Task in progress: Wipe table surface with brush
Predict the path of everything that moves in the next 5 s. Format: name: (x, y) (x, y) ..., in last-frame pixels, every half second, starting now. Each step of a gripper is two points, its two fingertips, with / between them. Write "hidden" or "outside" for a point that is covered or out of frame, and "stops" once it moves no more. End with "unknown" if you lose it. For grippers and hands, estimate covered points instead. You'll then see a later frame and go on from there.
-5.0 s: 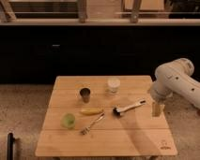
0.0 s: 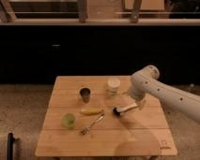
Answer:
robot's right gripper: (139, 107)/(123, 93) (139, 106)/(123, 93) (140, 106)/(123, 94) (138, 107)/(121, 96) (137, 108)/(120, 97) (139, 109)/(124, 96) (139, 109)/(125, 96) (138, 110)/(125, 97) (139, 111)/(126, 98) (139, 110)/(127, 98) (139, 109)/(128, 99)

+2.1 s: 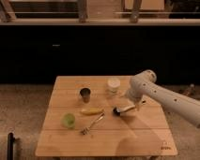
robot's right gripper: (137, 108)/(120, 97) (139, 109)/(125, 96) (139, 109)/(125, 96) (139, 111)/(125, 97) (140, 112)/(126, 98) (139, 110)/(128, 99) (138, 109)/(128, 99) (137, 107)/(130, 100) (135, 104)/(132, 101) (132, 103)/(130, 102) (132, 104)/(130, 103)

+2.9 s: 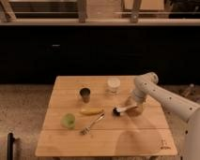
white dish brush with black bristles: (127, 108) (127, 109) (127, 109) (126, 109) (126, 110) (125, 110) (125, 110) (125, 111) (124, 111) (124, 111) (124, 113)
robot's right gripper: (139, 109)/(128, 99) (137, 108)/(130, 100) (135, 105)/(132, 101) (133, 104)/(131, 102) (132, 103)/(130, 102) (132, 103)/(130, 102) (131, 103)/(130, 102) (133, 105)/(131, 103) (131, 105)/(129, 103) (132, 106)/(130, 104) (132, 108)/(130, 106)

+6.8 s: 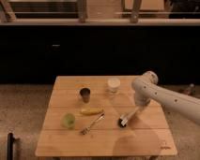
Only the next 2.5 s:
white dish brush with black bristles: (131, 114) (132, 107) (126, 106) (124, 113) (128, 112) (134, 108)
robot's right gripper: (140, 109)/(138, 107) (142, 102)/(141, 100) (135, 99)/(134, 98) (130, 106)/(128, 105) (139, 110)/(137, 108) (145, 104)/(144, 102)

